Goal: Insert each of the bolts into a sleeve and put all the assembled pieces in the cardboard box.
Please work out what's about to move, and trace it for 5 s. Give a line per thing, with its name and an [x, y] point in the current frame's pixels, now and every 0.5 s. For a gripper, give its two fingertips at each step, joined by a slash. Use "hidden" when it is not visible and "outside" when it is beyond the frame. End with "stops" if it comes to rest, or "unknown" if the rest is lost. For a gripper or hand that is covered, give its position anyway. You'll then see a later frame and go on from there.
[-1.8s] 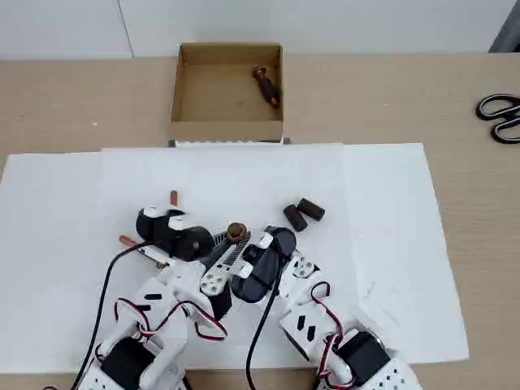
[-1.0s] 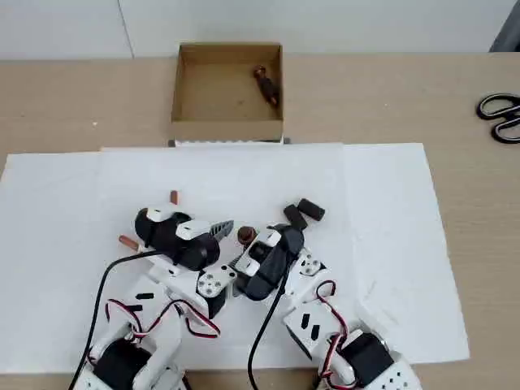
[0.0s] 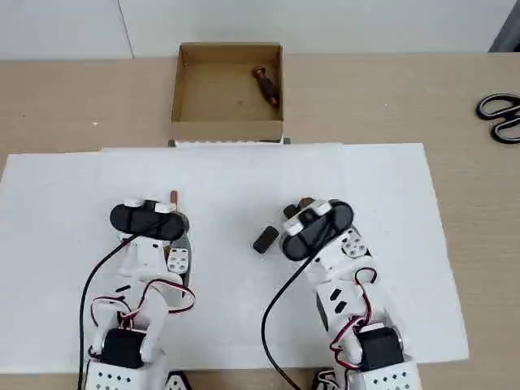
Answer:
copper bolt: [310, 214] [312, 187] hidden hidden hidden hidden hidden hidden [261, 100] stops
left gripper: [175, 212]/[182, 214] [149, 207]/[156, 209] stops
right gripper: [303, 223]/[320, 214] [299, 178]/[316, 169] [274, 100]/[290, 92] [253, 100]/[269, 92] [251, 107]/[272, 97] [255, 123]/[276, 112] [263, 151]/[284, 141] [286, 189]/[308, 176] [301, 209]/[321, 194] [301, 215]/[319, 197] [302, 219]/[317, 200]

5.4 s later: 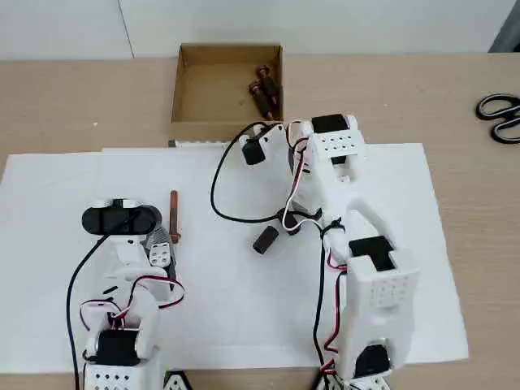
left gripper: [149, 207]/[156, 209] [145, 208]/[152, 210] [136, 208]/[142, 209] [127, 205]/[136, 205] [138, 221]/[156, 210] [142, 230]/[167, 211] [137, 229]/[165, 205] [138, 227]/[165, 203] [140, 227]/[165, 205] [142, 226]/[163, 210] [145, 222]/[156, 214]
right gripper: [305, 218]/[315, 202] [331, 223]/[344, 212] [357, 241]/[373, 235] [379, 267]/[395, 263] [392, 268]/[407, 265] [399, 268]/[414, 266] stops

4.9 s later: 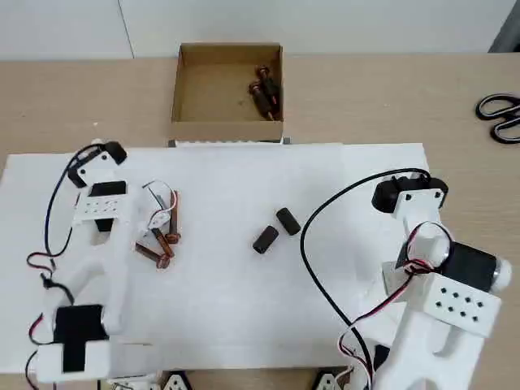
copper bolt: [158, 232] [151, 218] [142, 198] [129, 163] [122, 146] [124, 195] [152, 224] [194, 228] [216, 223] [223, 217] [226, 212]
black sleeve: hidden hidden hidden hidden [422, 233] hidden [257, 249] [251, 255] [247, 255] [251, 249] [256, 242]
left gripper: [146, 225]/[158, 217] [140, 211]/[151, 203] [131, 189]/[142, 183] [120, 159]/[134, 154] [113, 148]/[132, 144] [115, 193]/[133, 187] [139, 214]/[157, 207] [180, 213]/[199, 208] [201, 208]/[221, 204] [206, 202]/[227, 198] [209, 198]/[230, 193]
right gripper: [396, 271]/[411, 269] [402, 266]/[418, 264] [403, 259]/[420, 255] [405, 243]/[424, 240] [395, 232]/[415, 230] [316, 240]/[335, 232] [263, 251]/[281, 240] [245, 262]/[261, 250] [239, 262]/[257, 249] [243, 256]/[260, 243] [247, 249]/[265, 236]

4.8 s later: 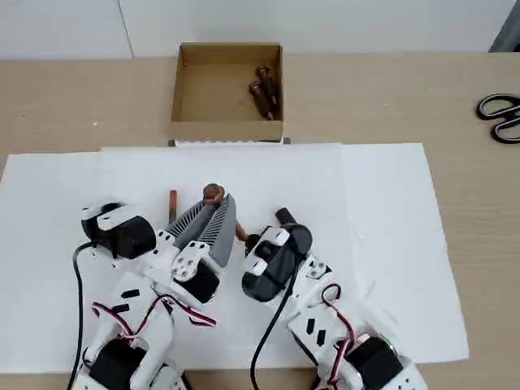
copper bolt: [226, 212] [226, 211] [229, 210] [238, 226] [246, 244] [253, 246] [258, 243] [286, 223] hidden hidden hidden
left gripper: [209, 198]/[230, 193] [210, 198]/[231, 193] [213, 198]/[234, 193] [226, 213]/[246, 211] [233, 230]/[251, 243] [231, 226]/[246, 258] [203, 212]/[214, 215] [168, 211]/[175, 212] stops
right gripper: [247, 252]/[264, 239] [246, 247]/[265, 233] [244, 249]/[263, 234] [247, 250]/[264, 236] [245, 254]/[262, 241] [246, 253]/[264, 239] [251, 251]/[268, 238] [282, 220]/[299, 210] [299, 163]/[317, 155] [267, 97]/[284, 90] [248, 91]/[264, 84]

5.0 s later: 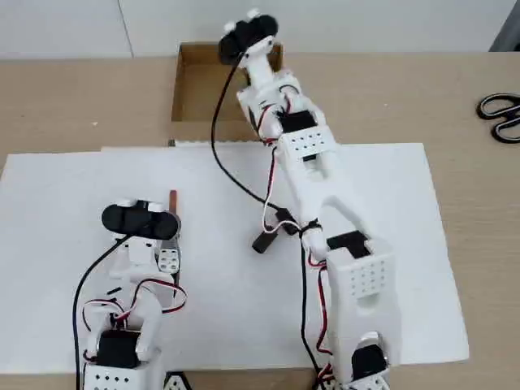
right gripper: [248, 91]/[264, 84] [233, 96]/[250, 85] [237, 109]/[257, 96] [252, 142]/[273, 131] [269, 180]/[291, 169] [270, 208]/[294, 196] [270, 220]/[295, 206] [272, 225]/[296, 211] [275, 227]/[297, 214] [278, 227]/[296, 217] [288, 227]/[304, 218]

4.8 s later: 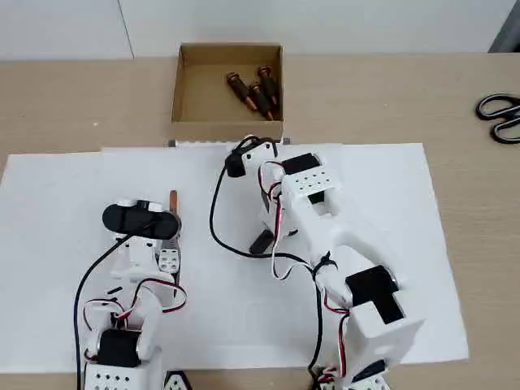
left gripper: [169, 212]/[175, 213] [169, 212]/[175, 213] [169, 212]/[175, 213] [165, 204]/[172, 207] [153, 208]/[158, 216] [138, 234]/[141, 256] [140, 240]/[143, 268] [145, 242]/[147, 269] [149, 245]/[149, 265] [150, 242]/[149, 255] [150, 231]/[149, 243]
right gripper: [279, 227]/[295, 219] [301, 226]/[317, 218] [323, 224]/[339, 217] [344, 231]/[359, 225] [360, 246]/[375, 241] [365, 244]/[380, 239] stops

